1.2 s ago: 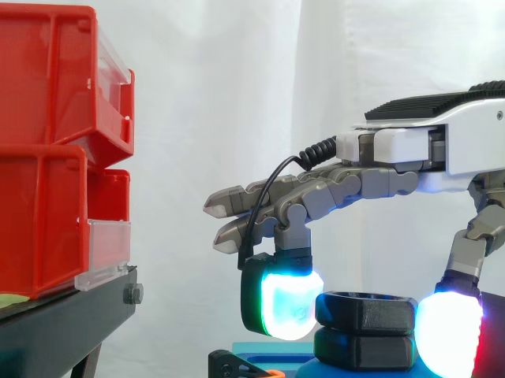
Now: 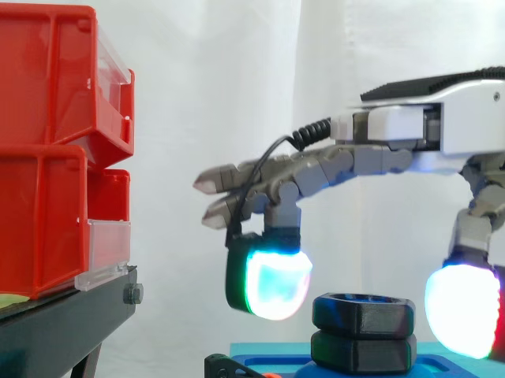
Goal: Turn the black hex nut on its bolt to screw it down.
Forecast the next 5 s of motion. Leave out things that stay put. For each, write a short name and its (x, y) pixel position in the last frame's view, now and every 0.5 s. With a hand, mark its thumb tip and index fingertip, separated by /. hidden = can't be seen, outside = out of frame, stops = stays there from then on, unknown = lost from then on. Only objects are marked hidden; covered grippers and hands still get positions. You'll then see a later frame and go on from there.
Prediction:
five-fingered robot hand: (448, 339)/(284, 309) (461, 226)/(293, 223) (503, 143)/(374, 160) (503, 116)/(442, 126) (503, 179)/(481, 174) (503, 219)/(503, 205) (503, 224)/(503, 209) stops

